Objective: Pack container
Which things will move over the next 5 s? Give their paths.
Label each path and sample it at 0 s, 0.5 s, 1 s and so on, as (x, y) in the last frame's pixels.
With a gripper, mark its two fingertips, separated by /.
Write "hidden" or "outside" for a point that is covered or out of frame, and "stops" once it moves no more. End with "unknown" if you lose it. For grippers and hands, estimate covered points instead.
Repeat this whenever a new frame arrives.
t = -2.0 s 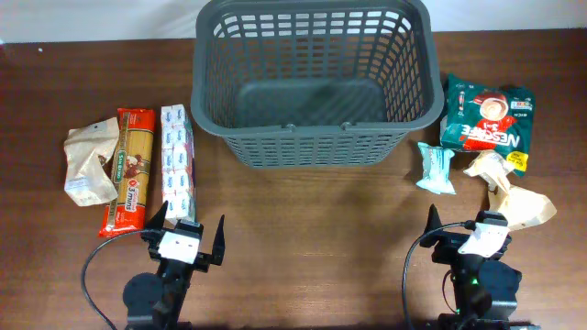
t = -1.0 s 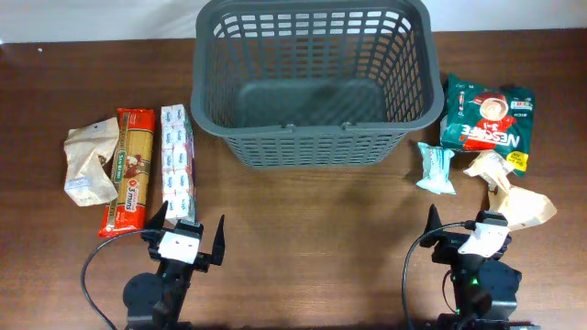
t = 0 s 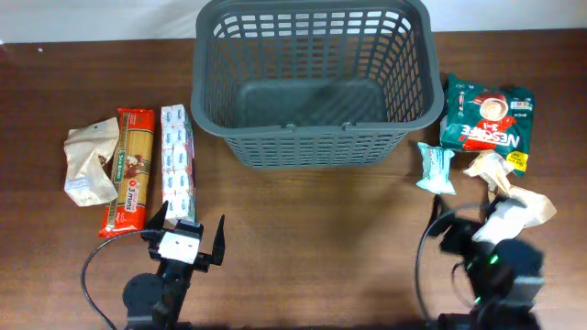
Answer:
green Nescafe coffee bag: (488, 122) (488, 122) (488, 122) (485, 120) (484, 112) (500, 98) (503, 72) (506, 46) (432, 54) (340, 70) (319, 99)
robot's right gripper: (442, 194)/(489, 206) (527, 106)/(585, 129) (473, 106)/(512, 125) (445, 115)/(484, 126) (460, 115)/(461, 115) (512, 70)/(512, 71) (529, 42)/(529, 42) (519, 12)/(519, 12) (406, 3)/(407, 3) (324, 58)/(325, 58) (311, 95)/(328, 86)

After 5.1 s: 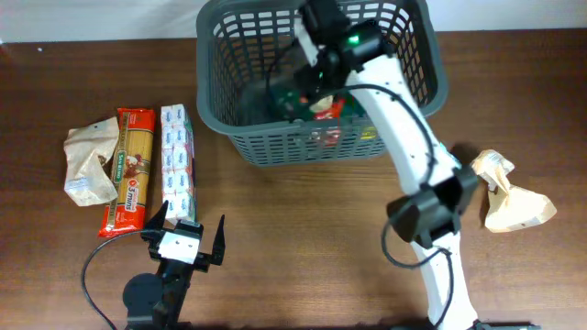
crumpled beige paper pouch: (510, 194) (510, 194) (510, 194) (508, 191) (509, 173) (469, 60) (337, 56) (303, 84) (294, 90) stops
small teal packet: (441, 174) (441, 174) (441, 174) (441, 174) (441, 174) (441, 174) (441, 174) hidden (441, 174) (441, 174) (451, 164)
robot's right gripper: (310, 83)/(343, 65) (583, 1)/outside (514, 168)/(561, 174) (489, 188)/(528, 187) (502, 176)/(503, 176) outside (313, 37)/(313, 37) (291, 82)/(309, 56) outside (475, 132)/(506, 143) (426, 156)/(451, 170)

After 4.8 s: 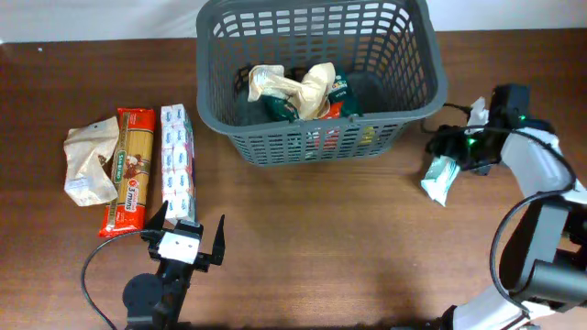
small teal packet: (441, 174) (466, 150) (492, 126) (394, 39) (341, 78) (356, 83) (371, 89) stops
robot's left gripper: (171, 204)/(220, 216) (171, 204)/(220, 216) (171, 204)/(220, 216) (171, 204)/(220, 216) (171, 204)/(220, 216) (171, 204)/(220, 216) (171, 204)/(220, 216) (170, 204)/(219, 215) (139, 185)/(190, 177) (105, 103)/(157, 98) (146, 148)/(188, 142)
robot's right gripper: (430, 148)/(459, 160) (434, 169)/(437, 171) (495, 109)/(496, 110) (387, 12)/(389, 10) (327, 69)/(328, 68) (341, 62)/(373, 37) outside (532, 76)/(574, 106) (519, 87)/(559, 117) stops

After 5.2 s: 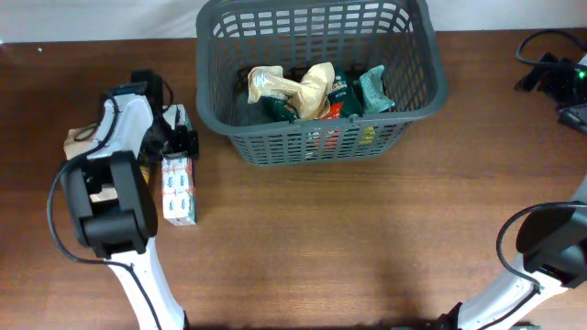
long white tissue multipack: (178, 165) (158, 122) hidden (310, 82) (309, 91) (308, 109) (307, 114) stops
red spaghetti packet: (129, 172) (129, 172) (129, 172) (129, 172) (129, 172) (129, 172) (129, 172) (130, 172) (131, 171) (136, 153) (206, 64)
robot's left gripper: (158, 163)/(195, 157) (172, 146)/(179, 145) outside (314, 48)/(315, 58) (306, 60)/(315, 96) outside/(180, 10) (84, 123)/(124, 125) (115, 157)/(149, 157) (120, 165)/(152, 165) (134, 158)/(136, 158) (127, 2)/(130, 3)

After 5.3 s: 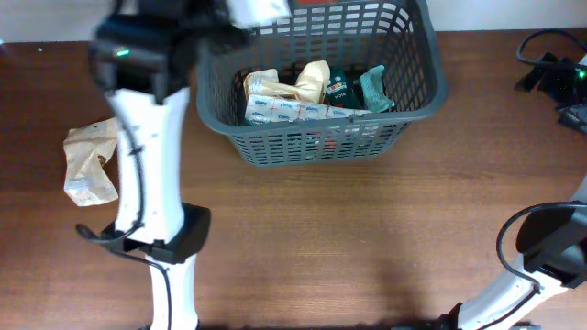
red spaghetti packet: (252, 5) (288, 39) (301, 65) (300, 74) stops
beige paper pouch with white label: (90, 162) (90, 162) (90, 162) (90, 162) (90, 162) (91, 158) (94, 149) (97, 139) hidden (328, 37) (318, 75)
robot's left gripper: outside (310, 34)/(311, 37) (295, 27)/(307, 69) outside (70, 89)/(124, 93) (64, 176)/(108, 163) (77, 181)/(114, 169) (96, 152)/(98, 152) outside (295, 32)/(296, 34) (275, 19)/(299, 60)

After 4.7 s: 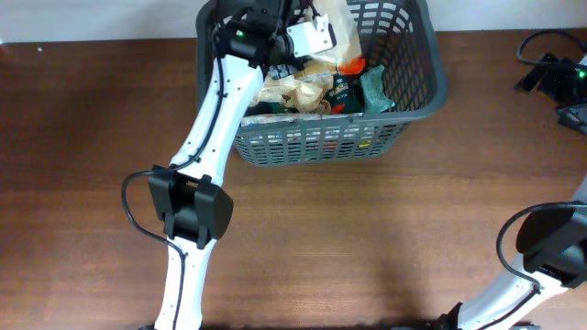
beige paper pouch with white label: (328, 37) (318, 75) stops
robot's left gripper: (295, 40)/(299, 54) outside/(282, 22) (7, 11)/(90, 10) (27, 43)/(96, 37) (28, 43)/(96, 37) (28, 43)/(96, 37) (28, 43)/(96, 37) (28, 43)/(96, 37) (53, 60)/(121, 56) (84, 185)/(151, 177) (126, 217)/(180, 209)
robot's right gripper: (519, 88)/(558, 118) (519, 88)/(558, 118) (519, 88)/(558, 118) (459, 75)/(504, 96) (519, 73)/(585, 92) (520, 159)/(583, 177) (462, 188)/(509, 203) (448, 194)/(492, 207) stops

